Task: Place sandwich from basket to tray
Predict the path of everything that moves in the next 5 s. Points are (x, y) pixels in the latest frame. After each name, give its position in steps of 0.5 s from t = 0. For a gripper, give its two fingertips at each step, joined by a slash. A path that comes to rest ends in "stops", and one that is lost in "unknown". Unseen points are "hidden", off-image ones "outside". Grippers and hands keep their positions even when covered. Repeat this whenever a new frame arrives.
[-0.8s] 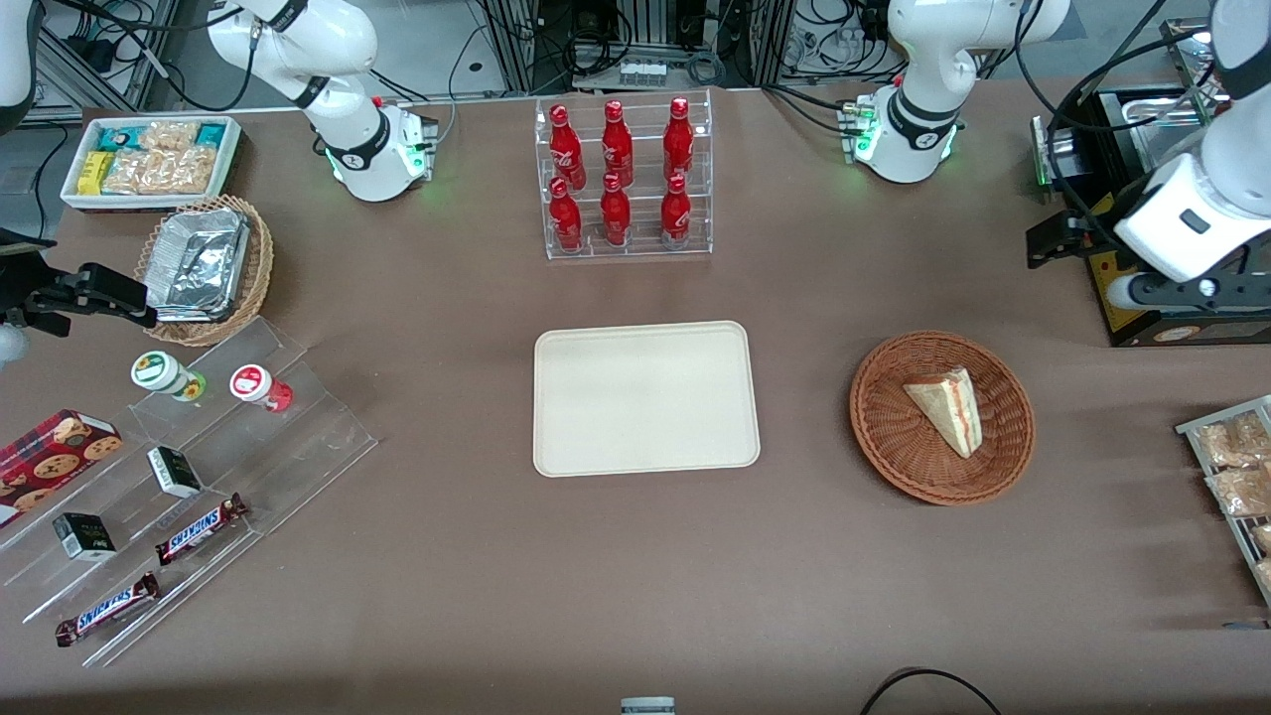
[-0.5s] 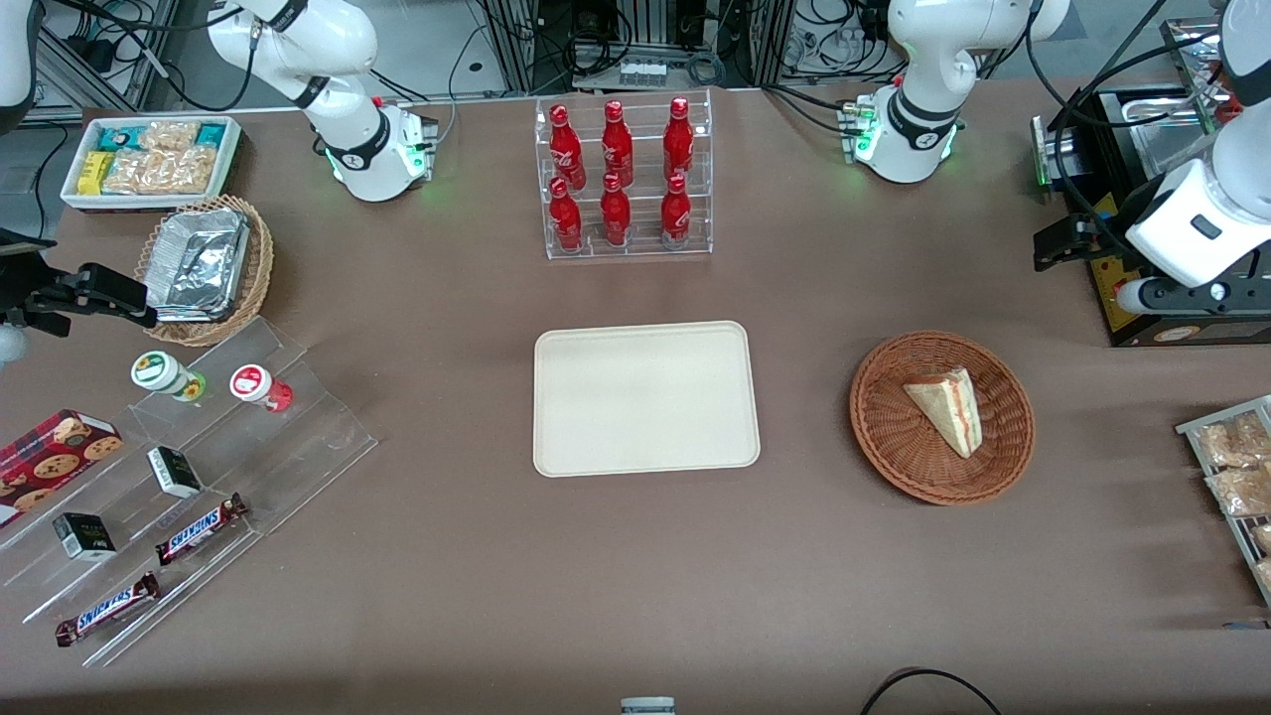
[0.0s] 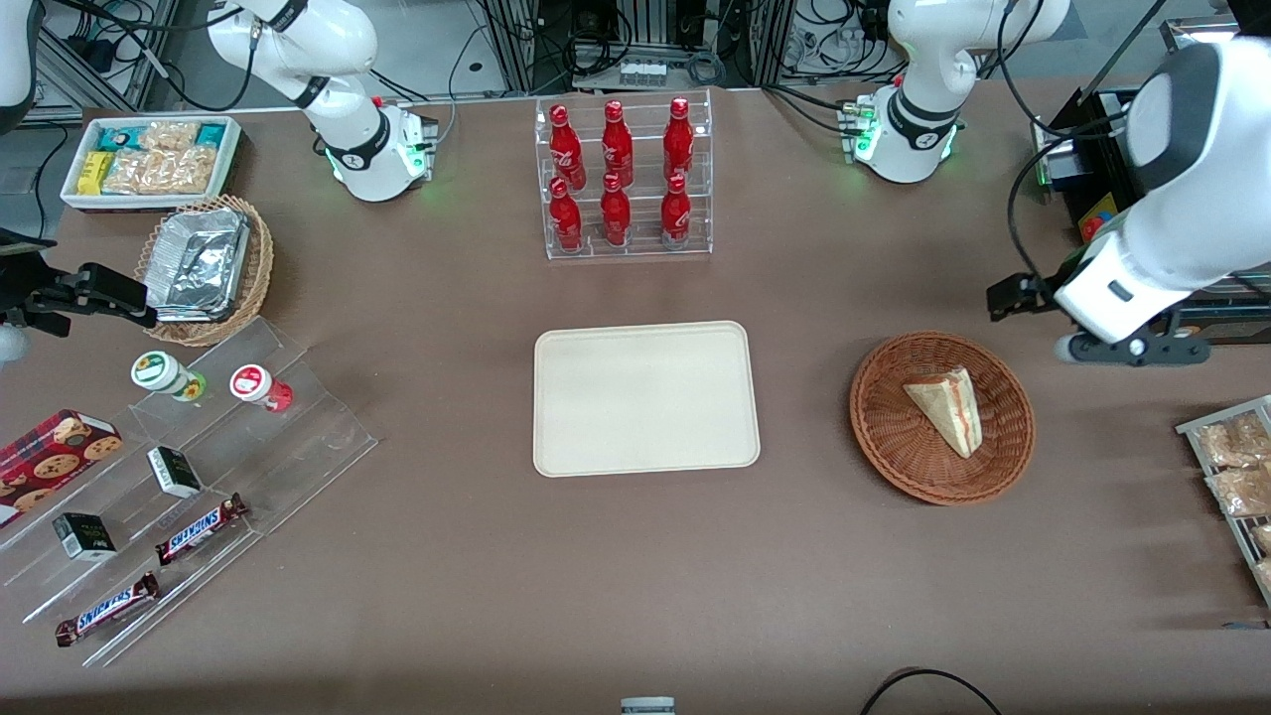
triangular sandwich: (949, 409) (949, 409) (949, 409) (949, 409) (949, 409) (950, 409) (952, 410) (950, 409) (890, 408) (786, 409) (689, 407)
gripper: (996, 315)/(1069, 317) (966, 350)/(1032, 352) (948, 365)/(1009, 362) (948, 384)/(1000, 362) (944, 396)/(990, 368) (936, 406)/(979, 379) (933, 404)/(966, 383) (948, 390)/(961, 383) (891, 382)/(900, 379) (781, 376)/(791, 376) (689, 379)/(698, 379)

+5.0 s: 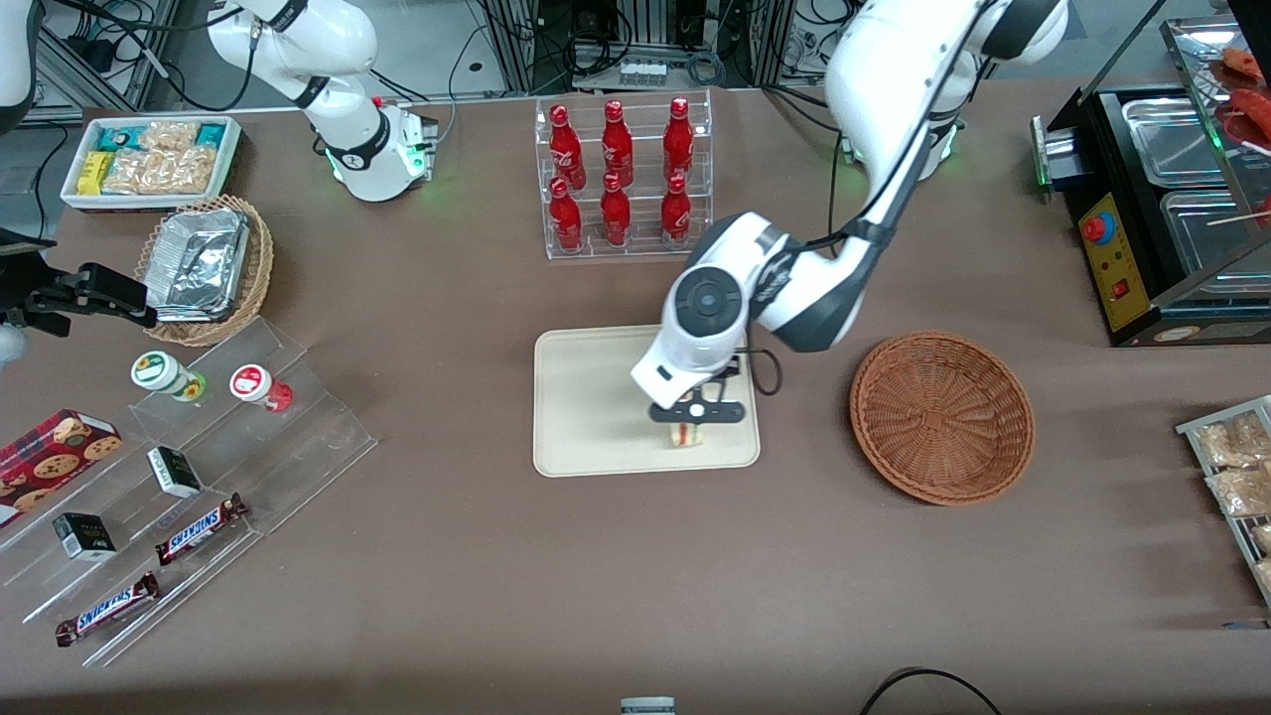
triangular sandwich: (683, 407) (655, 407) stops
gripper: (684, 379)/(693, 379) (653, 386)/(662, 386) (652, 386)/(660, 386) (636, 384)/(665, 382) (625, 386)/(683, 381) (684, 387)/(748, 387) (775, 392)/(843, 394) (834, 370)/(906, 373) (871, 354)/(945, 355) (949, 327)/(1024, 330) (993, 277)/(1072, 281)

